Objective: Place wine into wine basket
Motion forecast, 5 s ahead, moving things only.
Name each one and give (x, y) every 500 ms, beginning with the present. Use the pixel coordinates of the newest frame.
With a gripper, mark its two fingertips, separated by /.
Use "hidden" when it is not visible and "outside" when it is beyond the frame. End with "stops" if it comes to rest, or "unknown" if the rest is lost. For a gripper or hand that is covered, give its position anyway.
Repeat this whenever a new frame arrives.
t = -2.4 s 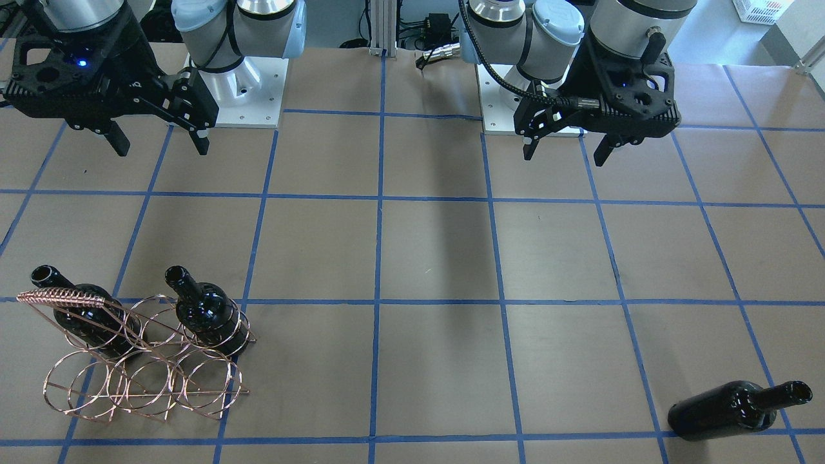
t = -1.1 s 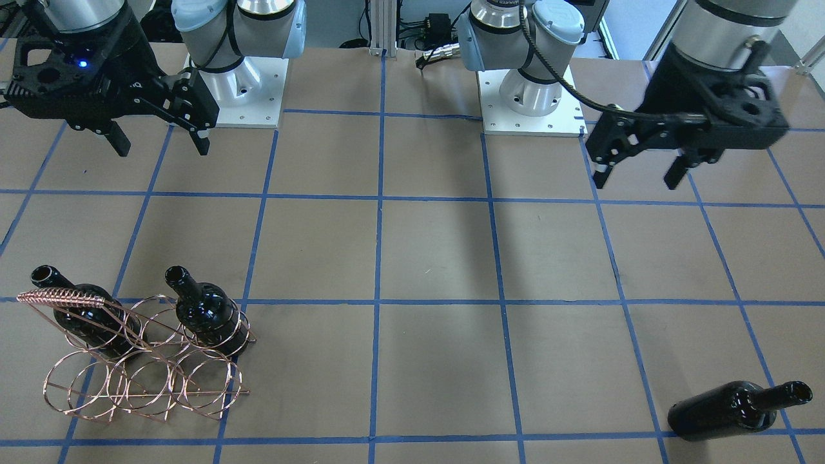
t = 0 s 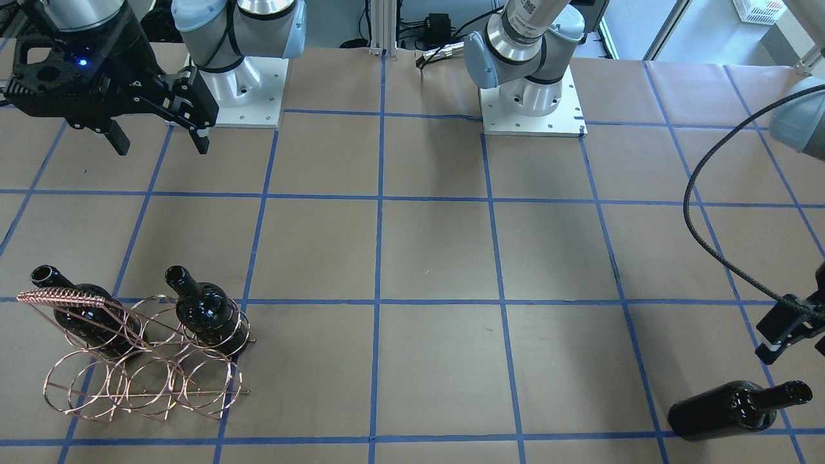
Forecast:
dark wine bottle: (732, 409) (732, 409) (732, 409) (732, 409) (731, 409) (730, 409) (689, 397) (613, 360) (505, 299) (424, 254) (424, 258)
robot's left gripper: (819, 352)/(765, 358) (804, 385)/(752, 389) (806, 397)/(755, 399) (806, 405)/(759, 407) (792, 408)/(763, 410) (784, 408)/(765, 409) (766, 403)/(745, 404) (631, 347)/(610, 348) (506, 269)/(484, 268) (434, 241)/(413, 238) (436, 254)/(415, 250)

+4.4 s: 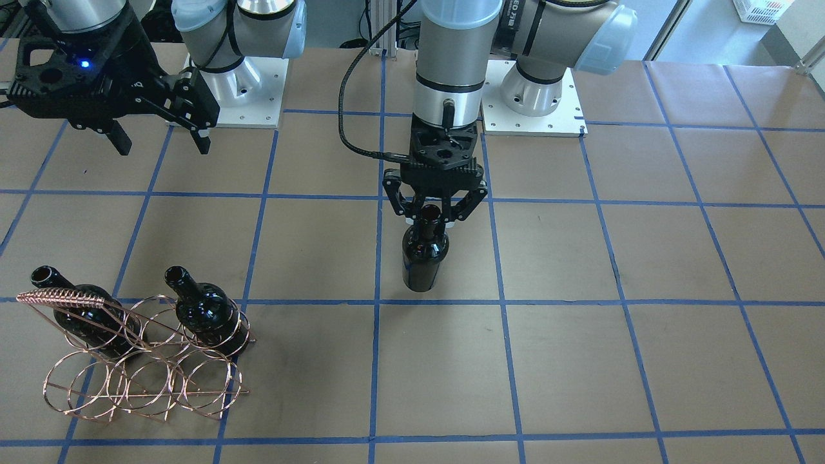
robot's left gripper: (439, 240)/(418, 239) (436, 252)/(416, 249) (435, 257)/(415, 254) (437, 258)/(418, 255) (437, 258)/(418, 255) (437, 258)/(417, 255) (436, 258)/(416, 255) (436, 258)/(417, 255) (442, 258)/(414, 255) (446, 258)/(410, 254) (463, 247)/(414, 243)
robot's right gripper: (204, 151)/(129, 150) (204, 151)/(129, 150) (204, 151)/(129, 150) (204, 151)/(129, 150) (204, 150)/(129, 150) (204, 151)/(130, 151) (204, 150)/(129, 153) (205, 153)/(131, 156) (205, 154)/(131, 157) (205, 155)/(131, 158) (237, 158)/(164, 159)

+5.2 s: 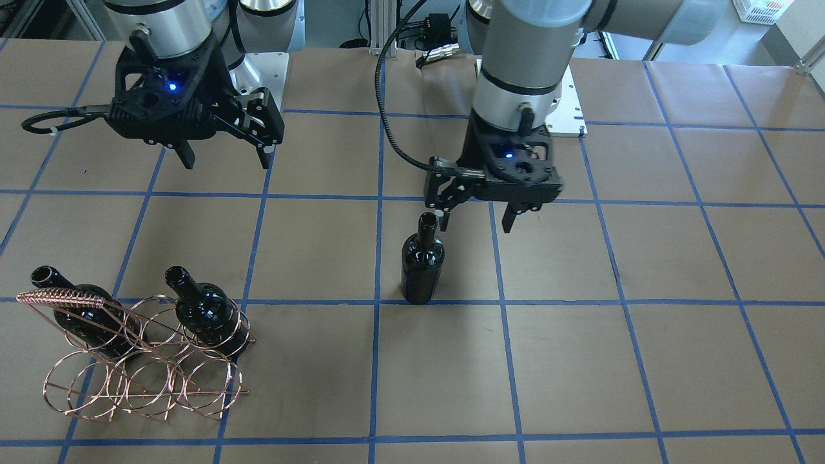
dark wine bottle: (421, 264) (421, 264) (421, 264) (421, 264) (421, 264) (420, 264) (416, 263) (377, 241) (302, 219) (165, 197) (146, 231)
robot's left gripper: (500, 231)/(445, 229) (595, 188)/(535, 190) (603, 153)/(541, 155) (605, 153)/(540, 149) (602, 149)/(537, 144) stops
robot's right gripper: (262, 166)/(191, 164) (335, 198)/(267, 192) (420, 235)/(358, 225) (447, 238)/(388, 231) (449, 242)/(395, 237) (439, 245)/(403, 241) (428, 242)/(409, 240) (417, 221)/(395, 219) (309, 175)/(284, 173) (155, 155)/(126, 155) (74, 212)/(43, 213)

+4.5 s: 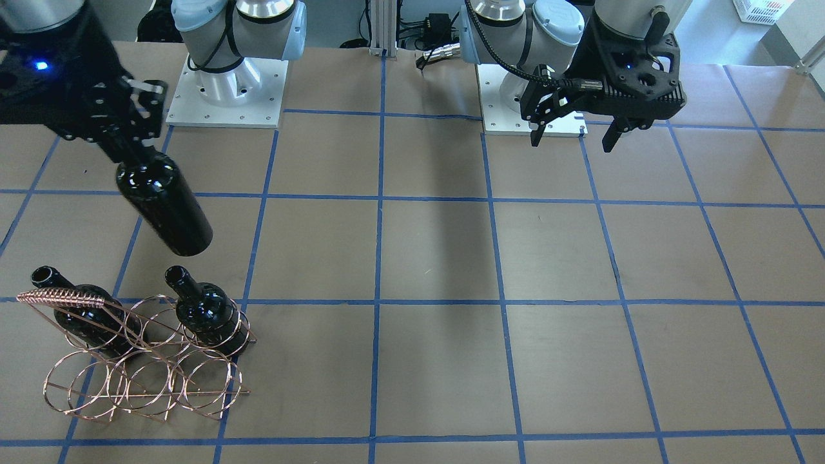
dark wine bottle: (160, 196) (145, 232) (131, 268) (120, 299) (130, 304) (140, 310) stops
robot's right gripper: (149, 156)/(120, 156) (74, 215)/(43, 215) (83, 255)/(53, 255) (88, 277)/(59, 277) (102, 290)/(75, 290) (115, 295)/(89, 295) (122, 297)/(97, 298) (127, 296)/(103, 296) (136, 289)/(89, 290) (138, 226)/(61, 227) (161, 141)/(83, 142)

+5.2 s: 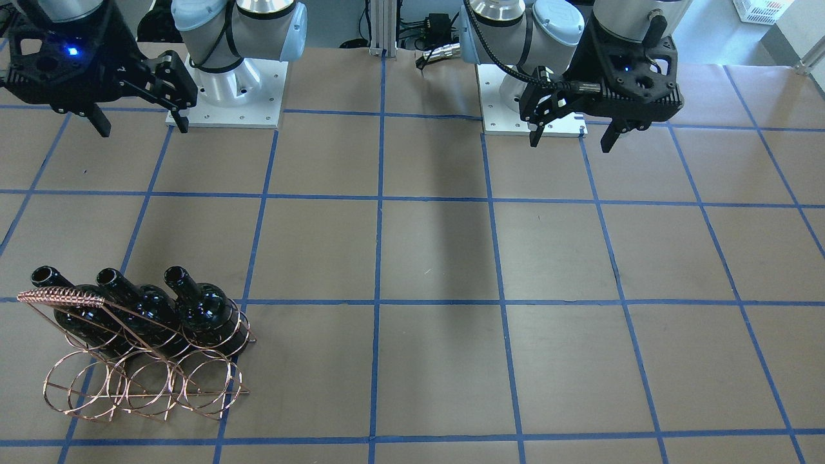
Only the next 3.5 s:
robot's right gripper: (180, 130)/(106, 132) (194, 137)/(121, 137) (215, 165)/(138, 165) (229, 164)/(155, 168) (230, 150)/(157, 151) stops

